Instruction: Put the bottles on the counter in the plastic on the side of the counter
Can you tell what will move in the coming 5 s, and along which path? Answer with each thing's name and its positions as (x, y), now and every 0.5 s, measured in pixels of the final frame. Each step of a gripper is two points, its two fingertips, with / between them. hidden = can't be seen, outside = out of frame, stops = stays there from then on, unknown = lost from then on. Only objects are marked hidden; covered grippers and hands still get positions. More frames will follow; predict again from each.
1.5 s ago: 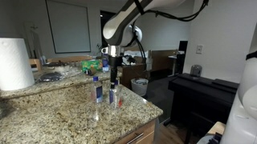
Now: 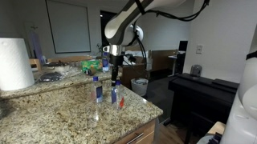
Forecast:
clear bottle with blue cap: (118, 96) (118, 95) (119, 95) (118, 95) (116, 96) (115, 96) (115, 96) (116, 96) (120, 87) (130, 84) (140, 85)
gripper: (114, 83)/(113, 86) (115, 82)/(115, 83) (116, 81)/(115, 83) (117, 78)/(116, 82) (116, 77)/(114, 81) (116, 78)/(114, 83) (117, 81)/(115, 85) (117, 83)/(116, 85) (121, 77)/(120, 78) (138, 67)/(137, 67) (148, 73)/(145, 73)

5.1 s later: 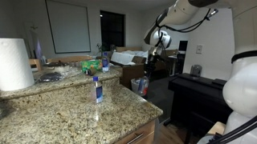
clear bottle with blue cap: (143, 85) (144, 89) (144, 93) (145, 95) (148, 96) (146, 97) hidden hidden hidden hidden hidden
gripper: (148, 76)/(145, 76) (145, 87)/(143, 86) (146, 92)/(143, 92) (148, 92)/(145, 91) (152, 91)/(149, 90) (149, 94)/(147, 93) (145, 88)/(141, 88) (144, 78)/(138, 79) (134, 67)/(128, 67) (104, 64)/(96, 63) (95, 73)/(86, 75)

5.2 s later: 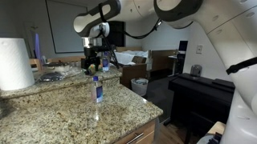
clear bottle with blue cap: (97, 90) (97, 90) (97, 90) (97, 90) (97, 90) (97, 90) (97, 90) (98, 89) (113, 79) (129, 72) (134, 81)
gripper: (97, 71)/(88, 75) (103, 69)/(93, 72) (101, 75)/(90, 77) (98, 80)/(90, 81) (95, 80)/(92, 80) (97, 77)/(91, 78) (100, 78)/(91, 80) (98, 79)/(94, 79) (111, 65)/(108, 65) (138, 61)/(135, 61) (149, 75)/(146, 74)

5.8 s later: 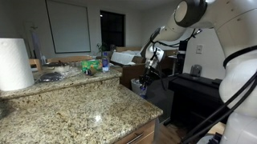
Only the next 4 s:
clear bottle with blue cap: (142, 95) (142, 95) (144, 96) (146, 98) (144, 104) hidden hidden hidden hidden
gripper: (144, 90)/(141, 89) (144, 91)/(141, 90) (147, 90)/(144, 89) (148, 90)/(145, 89) (148, 91)/(143, 89) (141, 79)/(133, 77) (128, 67)/(119, 66) (126, 66)/(114, 68) (136, 67)/(123, 70)

